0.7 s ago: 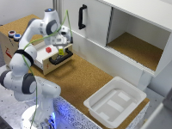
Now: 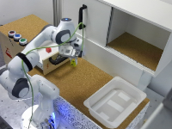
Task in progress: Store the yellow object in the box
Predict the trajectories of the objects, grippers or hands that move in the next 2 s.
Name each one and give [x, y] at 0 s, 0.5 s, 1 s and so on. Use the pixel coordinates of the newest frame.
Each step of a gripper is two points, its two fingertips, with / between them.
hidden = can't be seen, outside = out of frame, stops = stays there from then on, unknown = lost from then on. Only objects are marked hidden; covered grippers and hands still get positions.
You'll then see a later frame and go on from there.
yellow block: [73, 63] [83, 74] [91, 86] [97, 91] [102, 94]
gripper: [76, 59]/[72, 58] [85, 70]/[82, 69] [94, 83]/[91, 80] [98, 90]/[97, 87] [104, 93]/[103, 90]

